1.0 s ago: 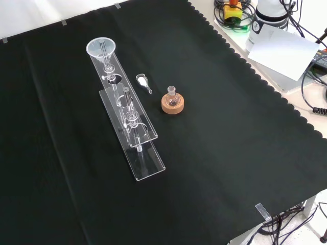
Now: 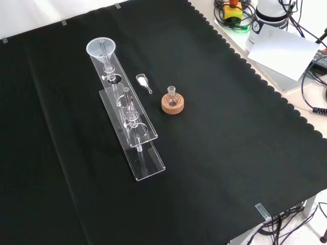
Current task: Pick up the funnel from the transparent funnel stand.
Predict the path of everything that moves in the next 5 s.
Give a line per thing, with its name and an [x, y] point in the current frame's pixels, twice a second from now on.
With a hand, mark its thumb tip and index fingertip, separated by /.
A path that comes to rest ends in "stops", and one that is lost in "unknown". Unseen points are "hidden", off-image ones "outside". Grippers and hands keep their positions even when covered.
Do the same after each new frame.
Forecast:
white robot hand: outside outside outside [115, 13]/[78, 5] [115, 35]/[72, 28] [117, 45]/[72, 40] [118, 51]/[72, 48] [119, 54]/[73, 52] [120, 55]/[74, 54] [121, 55]/[76, 54] [124, 54]/[79, 54]

